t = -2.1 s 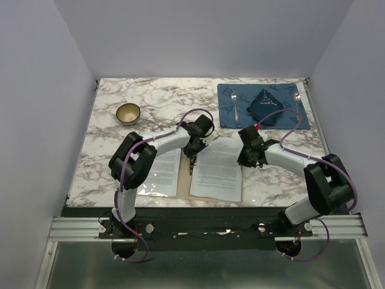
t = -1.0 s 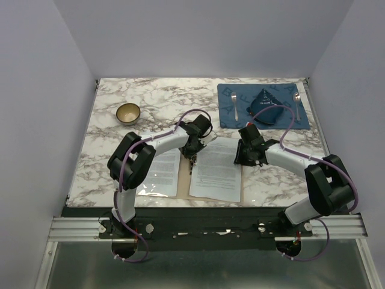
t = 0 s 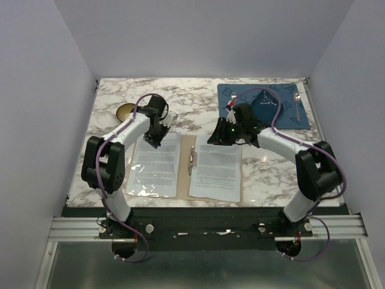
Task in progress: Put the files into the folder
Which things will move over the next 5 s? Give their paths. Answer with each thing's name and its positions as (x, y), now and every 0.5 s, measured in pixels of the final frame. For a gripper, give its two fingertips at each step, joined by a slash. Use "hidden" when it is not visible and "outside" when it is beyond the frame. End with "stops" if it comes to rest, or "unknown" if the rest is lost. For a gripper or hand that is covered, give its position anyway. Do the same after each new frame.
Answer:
robot's left gripper: (158, 148)/(158, 148) (154, 154)/(154, 154) stops
robot's right gripper: (208, 142)/(213, 143) (195, 137)/(201, 139) (195, 122)/(200, 123) (202, 131)/(204, 132) (200, 135)/(201, 135) (196, 133)/(202, 134) (190, 131)/(195, 132) (187, 139)/(192, 141) (186, 142)/(191, 143) (185, 145)/(190, 146) (183, 146)/(188, 148)

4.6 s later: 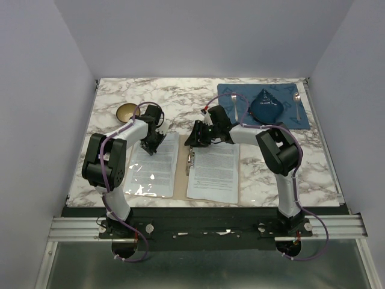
robot's left gripper: (152, 154)/(152, 154) (152, 154)/(152, 154) (152, 154)/(152, 154) (151, 154)/(151, 154) (151, 155)/(151, 155) (155, 142)/(156, 143) (164, 118)/(178, 126) (174, 127)/(191, 138) (185, 139)/(202, 146) (186, 143)/(202, 149) (184, 143)/(200, 150)
robot's right gripper: (185, 145)/(190, 146) (183, 147)/(188, 148) (182, 146)/(186, 148) (179, 151)/(183, 153) (180, 158)/(184, 159) (185, 148)/(189, 147) (206, 145)/(206, 145) (211, 149)/(211, 149) (201, 152)/(201, 152) (192, 152)/(192, 152) (185, 154)/(185, 154)

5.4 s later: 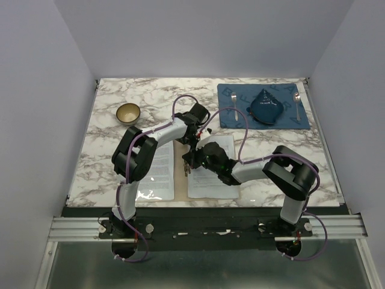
robot's left gripper: (184, 143)/(200, 150) (184, 143)/(200, 150) (185, 143)/(200, 150) (185, 143)/(200, 150) (185, 143)/(200, 150) (185, 142)/(199, 150) (185, 142)/(199, 149) (185, 142)/(199, 149) (184, 142)/(199, 149) (183, 141)/(197, 149) (177, 138)/(193, 145)
robot's right gripper: (182, 156)/(182, 156) (178, 162)/(178, 162) (180, 165)/(180, 165) (183, 165)/(183, 165) (183, 167)/(183, 167) (183, 168)/(183, 168) (183, 170)/(183, 170) (185, 174)/(185, 174) (184, 174)/(184, 174) (187, 173)/(187, 173) (183, 159)/(186, 158)

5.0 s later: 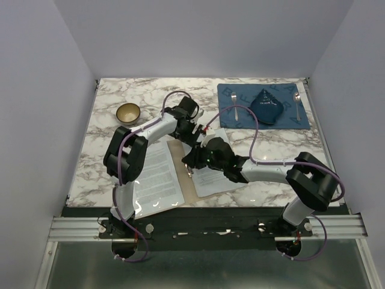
tan folder with metal clip: (182, 172) (182, 172) (182, 172) (182, 172) (183, 171) (186, 170) (198, 165) (192, 161) (188, 158) stops
printed white paper sheets: (213, 163) (213, 163) (213, 163) (213, 163) (214, 162) (217, 162) (228, 163) (224, 160) (220, 159) (219, 160) (218, 161)
robot's left gripper: (178, 139)/(193, 146) (159, 113)/(177, 118) (125, 145)/(143, 147) (117, 150)/(135, 152) (113, 152)/(131, 154) (112, 156)/(130, 157) (118, 155)/(134, 155) (124, 152)/(138, 151) (130, 152)/(142, 150) (131, 151)/(143, 148) (134, 147)/(145, 144)
robot's right gripper: (182, 159)/(186, 159) (187, 161)/(193, 159) (185, 167)/(189, 165) (184, 164)/(187, 162) (186, 166)/(188, 165) (188, 164)/(188, 164) (202, 159)/(202, 159) (199, 153)/(200, 154) (195, 151)/(195, 151) (193, 155)/(194, 155) (192, 159)/(192, 160)

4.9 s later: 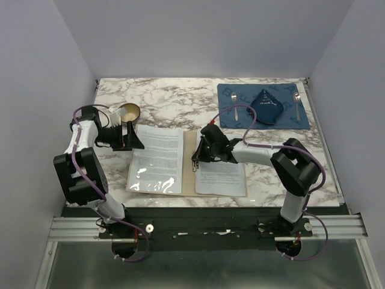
tan folder with metal clip: (188, 161) (185, 155) (190, 154) (198, 153) (204, 156) (208, 159) (207, 159) (202, 160) stops
printed white paper sheets: (220, 162) (212, 160) (209, 158) (209, 160) (209, 160) hidden hidden hidden hidden hidden hidden
robot's left gripper: (133, 149)/(144, 146) (141, 133)/(153, 132) (162, 125)/(172, 126) (183, 127)/(193, 129) (209, 136)/(220, 142) (194, 127)/(206, 136) (161, 135)/(176, 141) (152, 136)/(168, 144) (146, 139)/(163, 146) (141, 139)/(159, 146) unknown
robot's right gripper: (193, 159)/(193, 159) (185, 157)/(185, 157) (176, 156)/(182, 157) (194, 143)/(198, 144) (235, 136)/(241, 139) (242, 147)/(248, 149) (238, 155)/(244, 157) (223, 155)/(229, 156) (222, 148)/(236, 150) (227, 156)/(243, 155) unknown

